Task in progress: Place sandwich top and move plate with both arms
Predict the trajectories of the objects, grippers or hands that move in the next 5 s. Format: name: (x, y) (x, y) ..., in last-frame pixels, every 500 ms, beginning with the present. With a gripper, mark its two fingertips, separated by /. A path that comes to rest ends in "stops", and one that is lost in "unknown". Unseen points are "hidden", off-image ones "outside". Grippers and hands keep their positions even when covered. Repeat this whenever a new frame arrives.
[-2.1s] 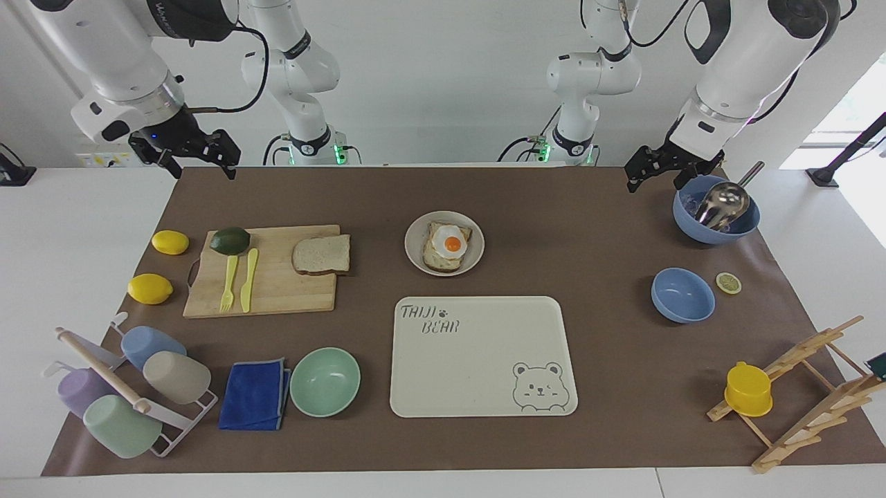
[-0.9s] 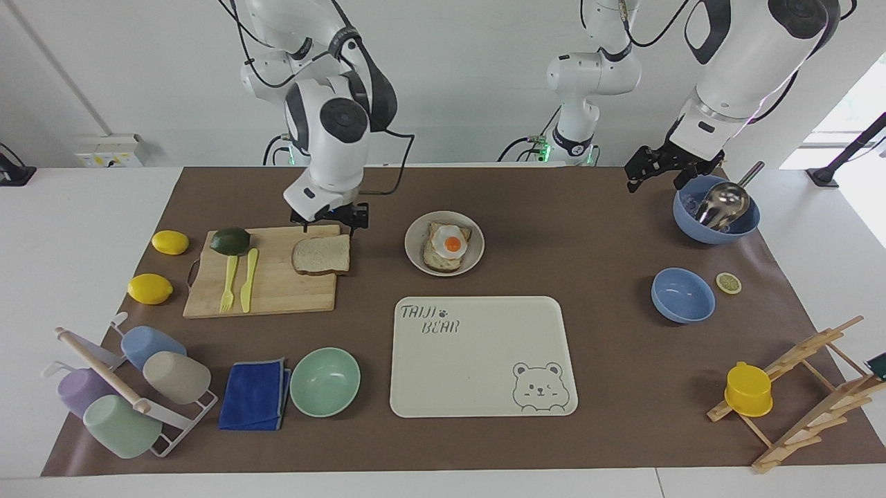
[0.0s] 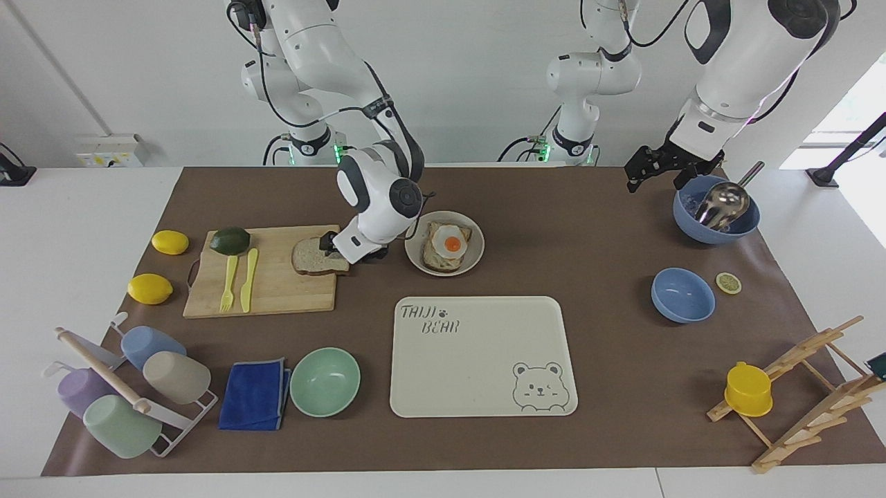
plain bread slice: (321, 255) (320, 255) (323, 255) (414, 236) (434, 237) (444, 237) stops
robot's left gripper: (634, 188)/(677, 185) (634, 188)/(677, 185) (634, 188)/(677, 185) (634, 188)/(677, 185) (634, 188)/(677, 185) (634, 188)/(677, 185) (635, 189)/(678, 185) (599, 210)/(640, 208) (515, 240)/(550, 240) (490, 243)/(523, 243) (480, 239)/(506, 241)
robot's right gripper: (327, 253)/(361, 259) (326, 253)/(348, 256) (359, 246)/(364, 247) (438, 214)/(441, 215) (451, 227)/(453, 227) (465, 226)/(469, 226) (435, 237)/(466, 237) (307, 227)/(352, 234) (223, 172)/(272, 180) (202, 184)/(251, 189) (194, 185)/(243, 188)

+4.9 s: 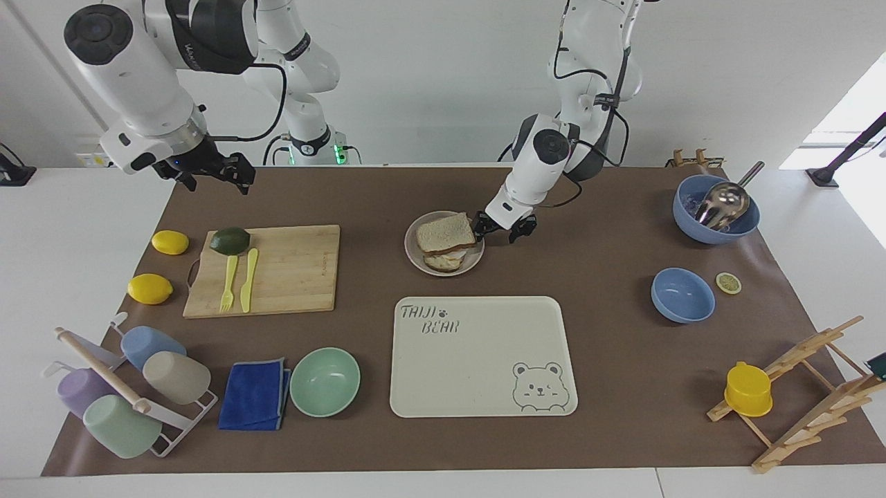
plain bread slice: (446, 234) (446, 234) (447, 234) (452, 239) (464, 254) (484, 284) (496, 340) (494, 347) (490, 354) stops
round beige plate: (444, 243) (444, 243) (446, 243) (453, 248) (466, 262) (487, 293) (500, 349) (499, 357) stops
bread slice with fried egg: (446, 246) (446, 246) (447, 247) (455, 253) (469, 268) (490, 299) (504, 356) (503, 364) stops
robot's left gripper: (479, 239)/(508, 240) (478, 241)/(497, 241) (482, 241)/(485, 242) (482, 242)/(484, 242) (503, 253)/(504, 253) (532, 297)/(533, 297) (542, 341)/(543, 341) (538, 343)/(542, 342) (549, 344)/(577, 339) (623, 299)/(659, 293) (652, 214)/(694, 210)
robot's right gripper: (195, 186)/(244, 189) (187, 190)/(237, 193) (179, 191)/(229, 193) (177, 189)/(226, 192) (176, 188)/(226, 191) (176, 187)/(225, 190) (176, 187)/(226, 190) (176, 187)/(225, 190) (176, 187)/(225, 190) (176, 187)/(225, 190) (182, 185)/(232, 187)

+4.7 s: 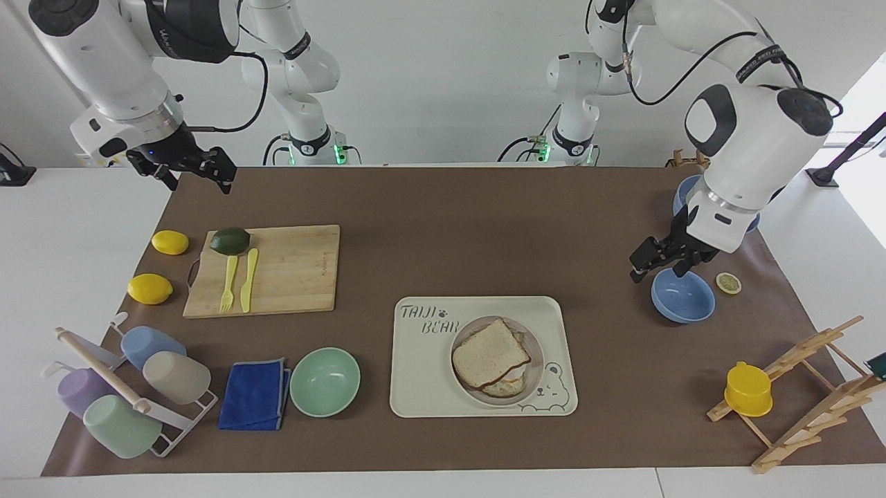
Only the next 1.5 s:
robot's left gripper: (640, 273)/(680, 267) (650, 192)/(693, 188) (632, 181)/(673, 179) (638, 181)/(683, 178)
robot's right gripper: (176, 186)/(226, 189) (184, 183)/(234, 185) (201, 179)/(252, 179) (197, 179)/(248, 180)

